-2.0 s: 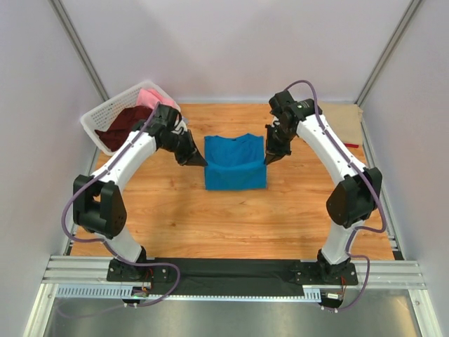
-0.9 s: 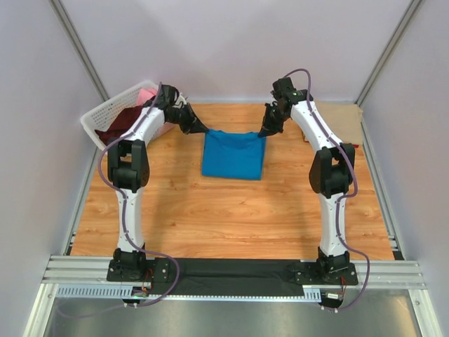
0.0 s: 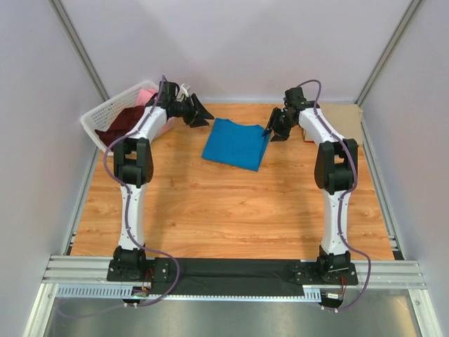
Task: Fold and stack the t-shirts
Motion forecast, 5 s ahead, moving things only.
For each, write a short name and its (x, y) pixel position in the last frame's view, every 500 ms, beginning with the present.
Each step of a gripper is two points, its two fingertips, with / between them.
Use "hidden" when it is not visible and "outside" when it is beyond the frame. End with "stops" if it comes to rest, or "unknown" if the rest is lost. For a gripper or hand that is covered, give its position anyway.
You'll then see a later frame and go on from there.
blue t-shirt: (236, 145) (236, 145) (236, 145) (239, 150) (240, 158) (242, 166) (242, 169) (241, 166) stops
robot's left gripper: (209, 123)/(213, 118) (197, 149)/(204, 145) (200, 154)/(208, 151) (210, 161)/(210, 161) (199, 191)/(204, 188) (209, 140)/(216, 138) (214, 148)/(219, 147) (215, 145)/(218, 144) (200, 131)/(207, 128) (190, 175)/(198, 172) (190, 171)/(197, 169)
robot's right gripper: (263, 136)/(271, 140) (255, 156)/(262, 159) (257, 166)/(257, 166) (259, 172)/(259, 172) (267, 193)/(269, 194) (272, 161)/(278, 163) (271, 160)/(277, 162) (269, 153)/(273, 154) (266, 152)/(279, 156) (260, 162)/(272, 165) (258, 166)/(269, 167)

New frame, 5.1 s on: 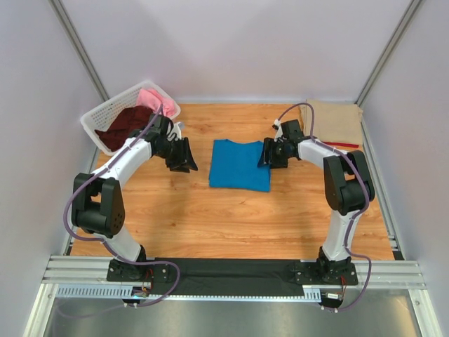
blue t-shirt: (241, 165) (241, 165) (241, 165) (241, 165) (241, 165) (241, 165) (263, 155) (288, 143) (308, 129) (326, 117) (327, 118)
robot's left gripper: (190, 171)/(197, 169) (191, 170)/(197, 168) (190, 171)/(197, 169) (189, 174)/(195, 173) (188, 177)/(194, 175) (190, 176)/(195, 174) (194, 180)/(198, 178) (197, 182)/(202, 181) (196, 189)/(201, 188) (195, 193)/(200, 191) (198, 202)/(203, 201)
robot's right gripper: (259, 166)/(269, 168) (257, 165)/(267, 166) (264, 154)/(277, 157) (258, 151)/(268, 153) (259, 152)/(269, 155) (260, 154)/(266, 155) (284, 142)/(284, 142) (308, 129)/(308, 129) (324, 108)/(324, 108) (351, 94)/(351, 94) (355, 104)/(357, 104)

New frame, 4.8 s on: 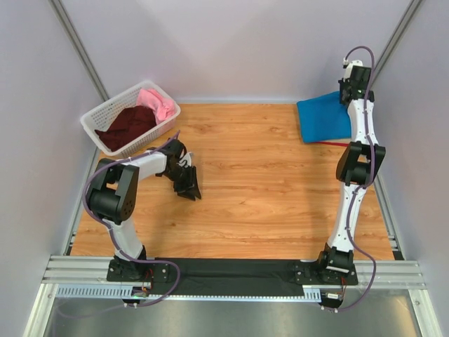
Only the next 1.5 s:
robot's left gripper: (196, 199)/(201, 198) (198, 203)/(204, 202) (201, 171)/(207, 170) (188, 161)/(207, 159)
robot's right gripper: (349, 99)/(350, 99) (356, 97)/(371, 99) (345, 86)/(368, 95) (292, 129)/(316, 139)

